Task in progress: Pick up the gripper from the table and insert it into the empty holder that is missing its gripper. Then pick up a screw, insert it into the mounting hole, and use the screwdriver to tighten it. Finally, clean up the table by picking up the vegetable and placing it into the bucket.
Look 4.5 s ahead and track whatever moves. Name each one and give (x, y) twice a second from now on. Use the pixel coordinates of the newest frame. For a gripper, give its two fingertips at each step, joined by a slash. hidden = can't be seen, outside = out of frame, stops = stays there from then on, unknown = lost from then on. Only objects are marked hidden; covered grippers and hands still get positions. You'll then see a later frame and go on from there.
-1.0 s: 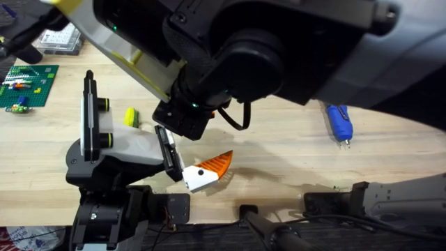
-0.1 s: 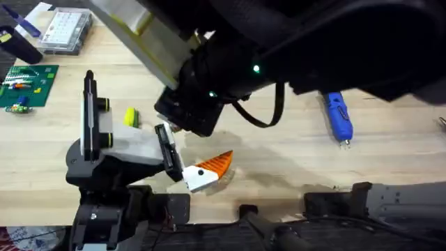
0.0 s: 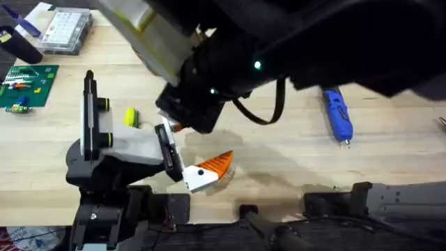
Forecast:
right gripper: (184, 125)/(174, 114) (184, 121)/(174, 110) (183, 123)/(174, 112) (184, 125)/(174, 114) (185, 125)/(175, 114) (185, 125)/(175, 114) (185, 125)/(175, 114) (184, 127)/(177, 114) (179, 134)/(184, 109) (176, 137)/(190, 101)

